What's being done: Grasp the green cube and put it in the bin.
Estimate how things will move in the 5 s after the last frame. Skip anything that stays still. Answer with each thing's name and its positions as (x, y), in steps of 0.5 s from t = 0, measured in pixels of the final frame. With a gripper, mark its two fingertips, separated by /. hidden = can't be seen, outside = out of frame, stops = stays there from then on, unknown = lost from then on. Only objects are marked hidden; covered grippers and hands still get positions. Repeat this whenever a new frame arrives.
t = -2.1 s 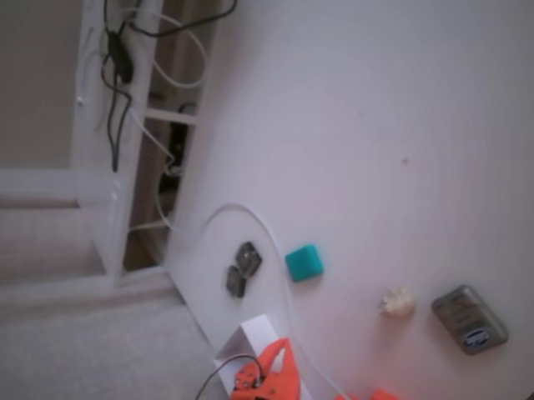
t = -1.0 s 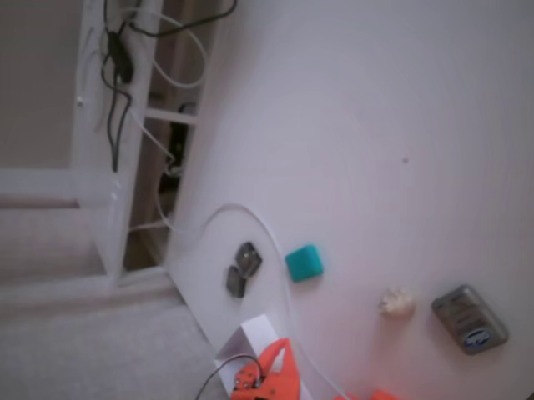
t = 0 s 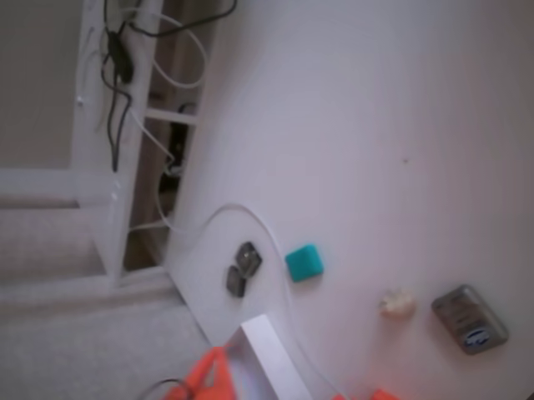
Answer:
green cube: (305, 262) (305, 262) (304, 261) (303, 259) (302, 255) (300, 249) (271, 257) (199, 278) (191, 386) (256, 362) (252, 358)
orange robot gripper: (215, 348)/(223, 348) (181, 267)/(225, 293) (239, 257)/(274, 288) (285, 248)/(314, 282) (289, 241)/(315, 271) (293, 239)/(315, 263) (262, 249)/(286, 269) (184, 274)/(215, 283) (179, 395)/(212, 382) (206, 388)/(239, 369) (220, 352)/(224, 350)

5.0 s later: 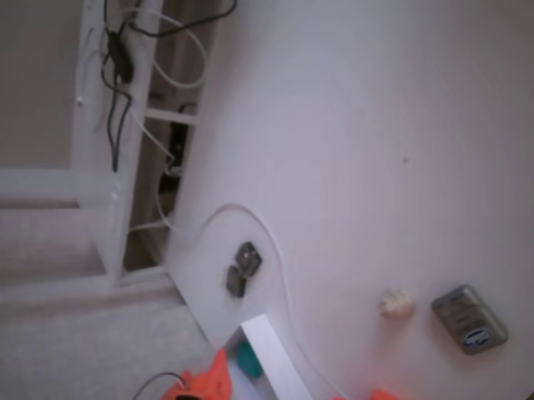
orange robot gripper: (220, 352)/(224, 350) (243, 347)/(247, 345) (266, 341)/(270, 340) (285, 337)/(289, 337) stops

